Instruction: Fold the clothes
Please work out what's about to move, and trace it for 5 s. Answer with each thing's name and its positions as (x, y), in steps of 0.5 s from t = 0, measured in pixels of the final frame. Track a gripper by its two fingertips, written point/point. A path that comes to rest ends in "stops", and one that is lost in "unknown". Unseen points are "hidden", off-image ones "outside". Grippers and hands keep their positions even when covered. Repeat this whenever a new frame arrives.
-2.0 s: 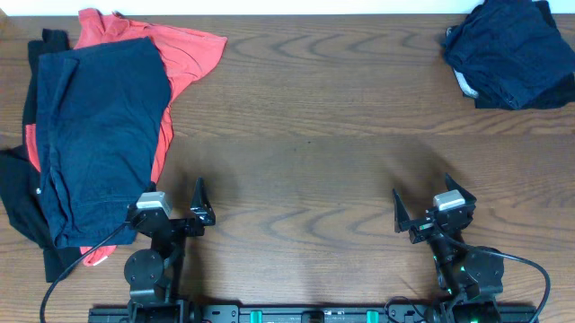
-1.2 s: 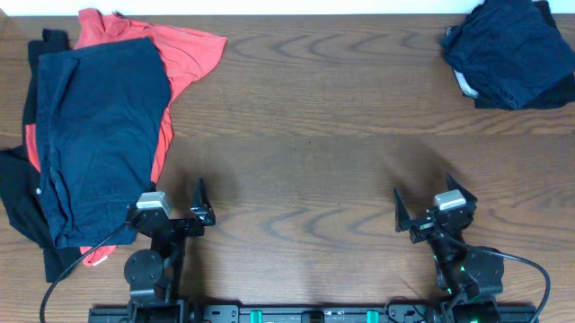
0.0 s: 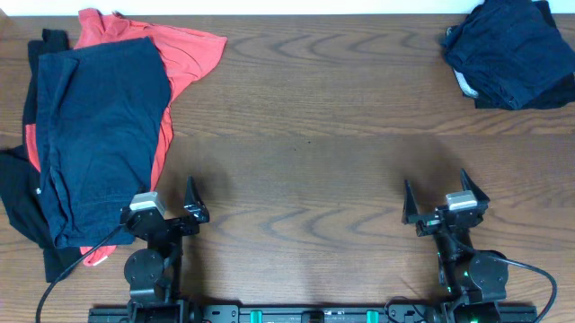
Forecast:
navy blue shorts: (98, 138) (98, 138) (98, 138) (98, 138) (98, 138) (98, 138) (98, 138) (99, 135) (103, 126) (133, 117) (219, 127)
robot's left gripper: (143, 187)/(188, 178) (142, 188)/(187, 178) (146, 192)/(190, 181) (132, 154)/(181, 142) (110, 125)/(156, 109) (51, 157)/(87, 132) (34, 156)/(69, 134) (62, 158)/(68, 155) (73, 106)/(74, 105) (229, 78)/(230, 78) (341, 108)/(342, 108)
robot's right gripper: (407, 180)/(459, 170) (404, 174)/(455, 162) (399, 142)/(451, 126) (366, 96)/(407, 70) (360, 87)/(397, 62) (359, 88)/(396, 63) (361, 95)/(398, 72) (360, 95)/(397, 72) (360, 91)/(397, 68) (413, 59)/(455, 49) (468, 55)/(510, 57)

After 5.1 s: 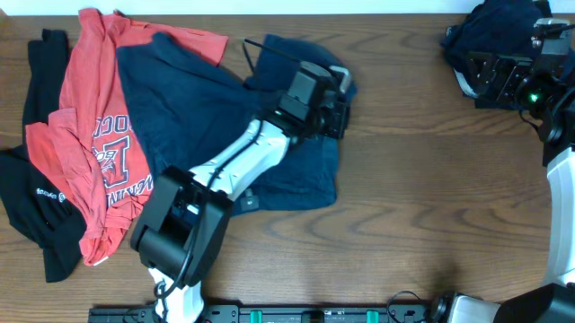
navy blue shorts: (238, 130) (247, 141) (261, 153) (261, 153) (261, 153) (261, 153) (261, 153) (261, 153) (261, 153) (277, 151) (298, 148)
robot's left gripper: (348, 112)/(349, 113) (352, 147)/(354, 147) (331, 157)/(354, 162) (238, 98)/(267, 98) (219, 108)/(249, 110) (220, 115)/(249, 117) (218, 111)/(247, 113) (213, 107)/(243, 109) stops
robot's right gripper: (468, 55)/(510, 57) (465, 60)/(506, 63) (438, 65)/(479, 62) (362, 95)/(393, 85) (355, 107)/(378, 99) (355, 110)/(377, 103) (365, 110)/(368, 109) (391, 94)/(392, 94) (377, 101)/(393, 96) (364, 116)/(380, 112) (366, 117)/(366, 117)

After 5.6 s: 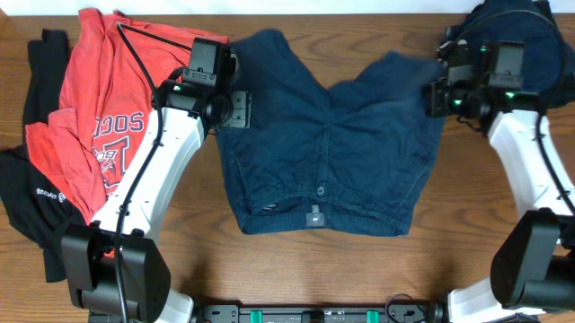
robot's left gripper: (213, 108)/(243, 110) (213, 108)/(243, 110) (214, 105)/(243, 107) (214, 106)/(243, 108) (213, 105)/(242, 107) (213, 105)/(242, 107) (213, 105)/(242, 107) (213, 105)/(242, 107) (213, 112)/(242, 113) (226, 160)/(250, 161) (229, 160)/(247, 162)
robot's right gripper: (421, 91)/(421, 91) (337, 143)/(348, 136) (357, 111)/(376, 102) (375, 133)/(387, 130) (334, 159)/(346, 153) (356, 105)/(370, 100) (331, 121)/(343, 115) (370, 86)/(370, 86) (436, 69)/(477, 69) (401, 73)/(438, 69) (400, 74)/(437, 69)

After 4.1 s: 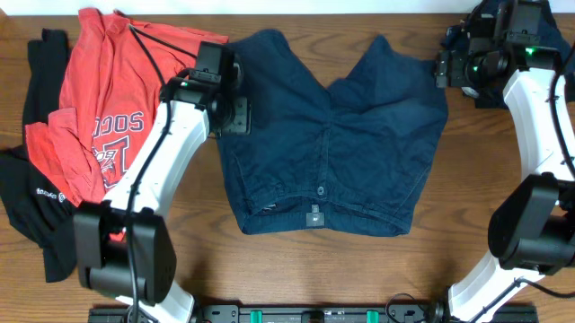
navy blue shorts: (323, 143) (321, 141) (324, 134) (328, 113) (320, 117) (306, 120) (291, 120) (275, 118) stops
robot's left gripper: (215, 119)/(242, 121) (227, 166)/(251, 168) (229, 149)/(246, 152) (228, 78)/(251, 84) (212, 130)/(238, 134) (219, 158)/(248, 158) (167, 150)/(197, 143) (157, 145)/(198, 137) (162, 130)/(206, 118) (175, 130)/(218, 118) (180, 137)/(221, 125)
robot's right gripper: (433, 69)/(471, 69) (400, 73)/(438, 69) (400, 75)/(437, 70) (393, 76)/(429, 71) (391, 72)/(429, 66) (391, 73)/(429, 67) (388, 72)/(427, 65) (384, 77)/(419, 70) (391, 97)/(415, 99) (396, 103)/(409, 105) (405, 107)/(405, 107)

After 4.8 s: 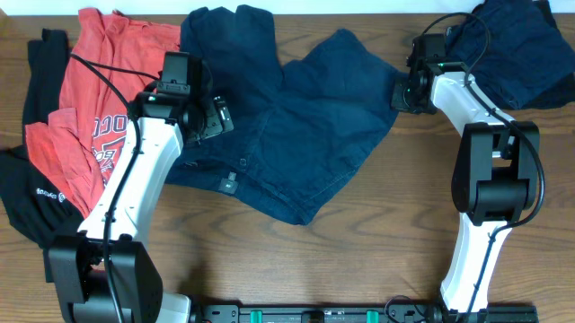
robot's left gripper: (177, 132)/(219, 120) (184, 140)/(226, 128) (194, 143)/(236, 134) (248, 184)/(286, 199) (278, 204)/(306, 231) (288, 215)/(305, 232) (294, 220)/(294, 221) (294, 227)/(298, 230) (292, 203)/(323, 228) (293, 199)/(317, 220) (296, 204)/(303, 208)
robot's right gripper: (403, 104)/(403, 104) (423, 132)/(423, 132) (459, 124)/(463, 125) (442, 108)/(457, 111) (442, 108)/(457, 111) (442, 107)/(457, 111) (440, 104)/(455, 108) stops

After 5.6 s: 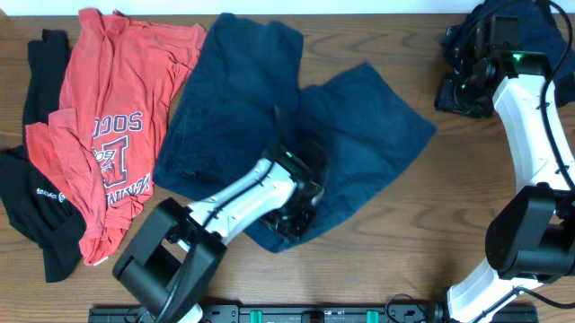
navy blue shorts: (285, 137) (290, 174) (291, 179) (291, 179) (291, 179) (291, 179) (291, 179) (291, 179) (323, 175) (356, 170) (358, 170)
robot's left gripper: (288, 238)/(289, 238) (284, 292)/(285, 293) (261, 268)/(300, 287) (233, 186)/(277, 183) (218, 173)/(261, 167) (212, 173)/(256, 167) (215, 174)/(258, 169) (215, 173)/(258, 168) (215, 167)/(258, 163) (221, 158)/(262, 154) (221, 139)/(261, 138)
robot's right gripper: (437, 103)/(453, 106) (425, 116)/(442, 120) (371, 71)/(391, 68) (304, 79)/(322, 72) (292, 100)/(310, 91) (297, 93)/(314, 86) (313, 91)/(331, 85) (312, 94)/(327, 89) (325, 92)/(325, 92) (418, 103)/(419, 103) (420, 77)/(442, 80)

